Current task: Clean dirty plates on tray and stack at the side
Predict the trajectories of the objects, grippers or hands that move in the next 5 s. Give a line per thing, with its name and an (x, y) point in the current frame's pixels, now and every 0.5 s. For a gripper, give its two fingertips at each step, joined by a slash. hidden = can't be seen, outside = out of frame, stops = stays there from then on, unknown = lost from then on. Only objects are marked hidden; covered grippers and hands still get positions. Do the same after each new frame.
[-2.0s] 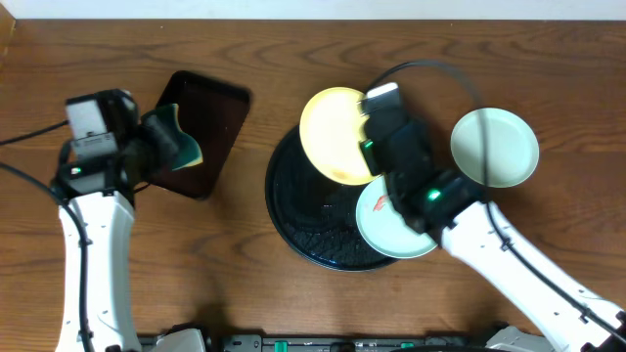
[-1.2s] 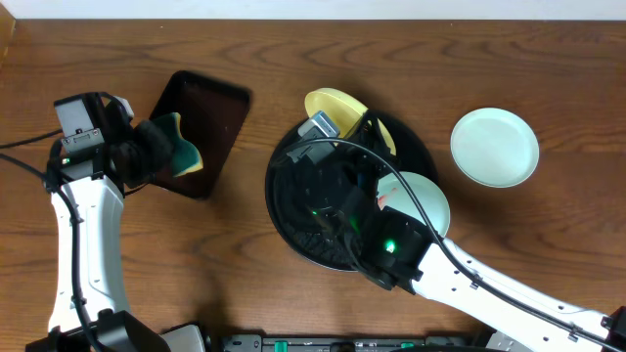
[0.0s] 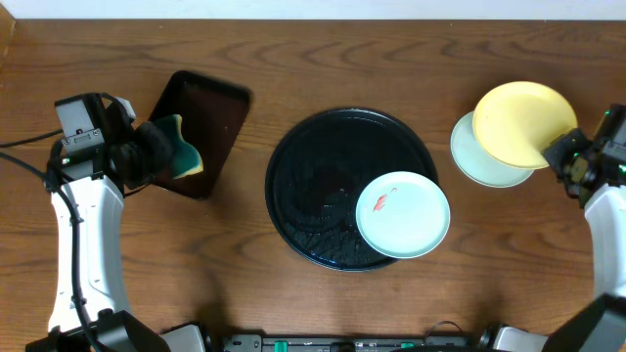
yellow plate: (525, 125) (513, 133) (500, 141) (493, 146) stops
pale green plate: (403, 215) (403, 215) (403, 215) (403, 215) (403, 214) (395, 200) (368, 183) (344, 186) stops
green and yellow sponge: (177, 147) (177, 147) (177, 147) (177, 147) (177, 147) (177, 147) (196, 146) (257, 155) (321, 175) (336, 180) (324, 176)
robot's left gripper: (170, 146)/(172, 144) (170, 146)/(172, 144) (170, 146)/(172, 144) (170, 146)/(172, 145) (170, 146)/(172, 145) (170, 146)/(172, 145) (178, 145)/(180, 144) (254, 153)/(256, 152) (325, 172)/(328, 172) (334, 181)/(336, 181) (295, 154)/(298, 154)
robot's right gripper: (563, 155)/(563, 155) (527, 160)/(536, 169) (484, 182)/(523, 215) (445, 224)/(465, 238) (430, 230)/(447, 242) (435, 234)/(435, 234) (407, 190)/(407, 190) (386, 196)/(386, 196) stops

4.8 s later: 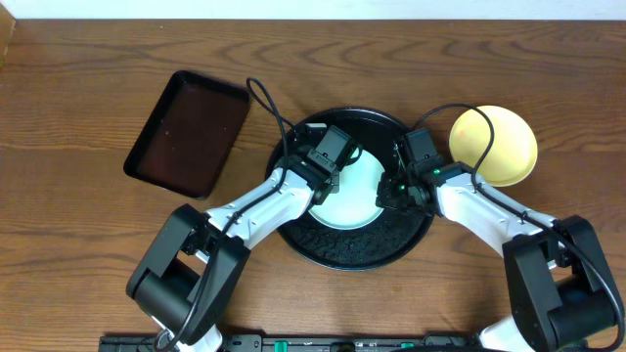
pale green plate: (343, 189) (342, 192) (342, 192) (341, 193) (342, 193) (342, 194) (342, 194) (342, 195) (344, 196) (349, 193) (355, 154)
green and yellow sponge: (324, 176) hidden (341, 181) (324, 179) (330, 181) (336, 182) hidden (217, 117) (193, 131) stops
robot's left gripper: (308, 169)/(310, 169) (312, 131)/(314, 131) (343, 180)/(345, 179) (308, 178)/(310, 179) (310, 145)/(312, 144) (328, 184)/(330, 184) (262, 143)/(265, 143) (192, 101)/(194, 100) (173, 133)/(195, 116) (149, 103)/(179, 82) (147, 104)/(177, 82)
robot's right gripper: (385, 199)/(385, 199) (384, 199)/(384, 199) (384, 199)/(384, 199) (384, 200)/(384, 200) (384, 201)/(384, 201) (385, 201)/(385, 201) (385, 203)/(385, 203) (385, 203)/(385, 203) (385, 203)/(385, 203) (397, 187)/(397, 187) (416, 145)/(416, 145)

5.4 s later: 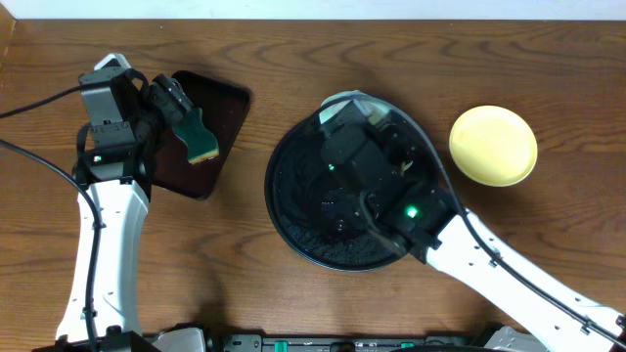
pale green plate: (360, 123) (365, 132) (368, 138) (371, 136) (417, 117) (502, 99) (498, 118) (505, 127) (497, 140) (494, 145) (494, 145)
robot's right gripper: (395, 113)/(395, 113) (381, 117)/(381, 117) (386, 114)/(386, 114) (387, 114)/(387, 114) (461, 104)/(461, 104) (547, 117)/(547, 117) (539, 139)/(539, 139) (543, 150)/(543, 150) (510, 138)/(544, 166) (510, 151)/(558, 178) (453, 214)/(491, 240)

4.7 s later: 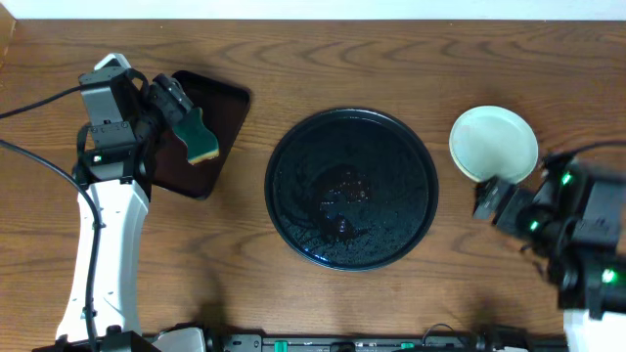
robot's left gripper: (147, 104)/(177, 82) (147, 104)/(177, 82) (147, 104)/(177, 82) (147, 104)/(177, 82) (147, 104)/(177, 82) (147, 104)/(177, 82) (147, 104)/(177, 82) (147, 104)/(177, 82) (147, 104)/(177, 82) (147, 105)/(177, 83) (157, 156)/(191, 138)
robot's right gripper: (477, 189)/(525, 209) (451, 216)/(485, 245) (458, 212)/(492, 243) (456, 200)/(489, 217) (452, 200)/(485, 202) (471, 193)/(506, 200) (481, 194)/(529, 206) stops

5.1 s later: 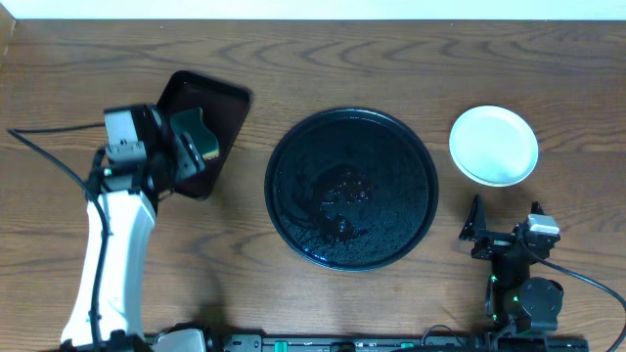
robot's left gripper: (160, 166)/(195, 150) (181, 174)/(219, 171) (186, 188)/(225, 189) (183, 197)/(222, 197) (173, 205)/(213, 202) (167, 201)/(208, 198) stops

